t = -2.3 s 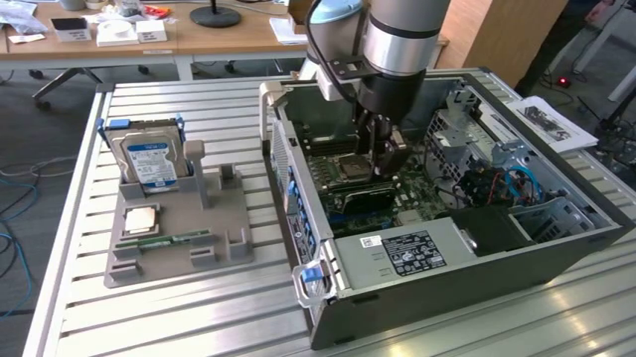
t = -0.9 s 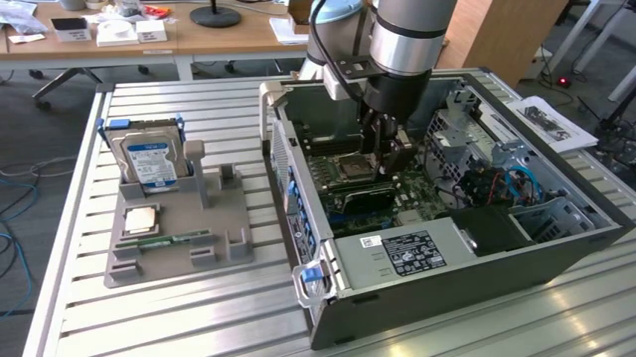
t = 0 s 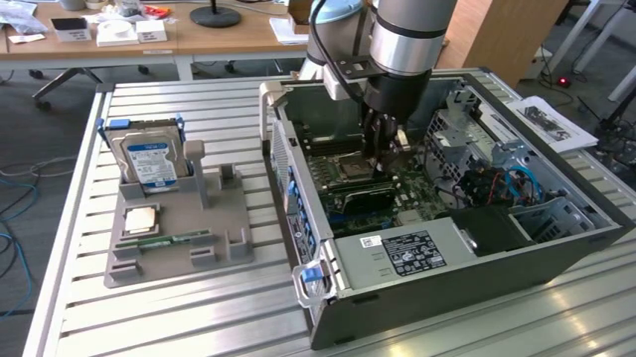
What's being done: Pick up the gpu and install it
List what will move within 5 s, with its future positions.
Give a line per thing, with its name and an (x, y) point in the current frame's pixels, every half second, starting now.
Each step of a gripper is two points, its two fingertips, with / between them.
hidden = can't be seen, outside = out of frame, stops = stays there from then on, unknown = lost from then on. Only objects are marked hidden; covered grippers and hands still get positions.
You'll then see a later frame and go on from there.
gripper: (367, 157)/(377, 177) (369, 163)/(375, 173) (371, 167)/(372, 169) (372, 167)/(372, 168) (371, 168)/(371, 168) (371, 168)/(371, 168) (371, 168)/(371, 168) (370, 167)/(370, 168) (368, 169)/(368, 169) (366, 173)/(366, 173) (365, 177)/(365, 177)

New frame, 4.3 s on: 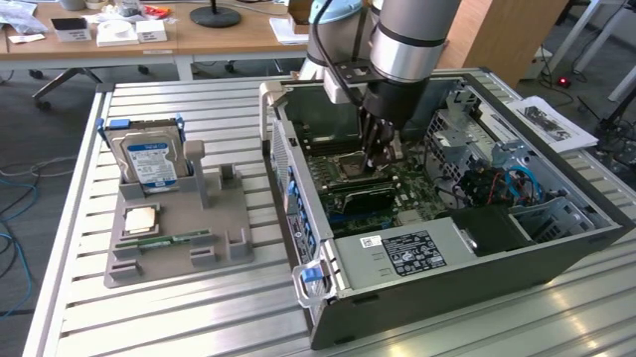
gripper: (367, 172)/(367, 172) (365, 176)/(365, 176) (365, 177)/(365, 177) (364, 178)/(364, 178) (362, 181)/(362, 181) (362, 181)/(362, 181) stops

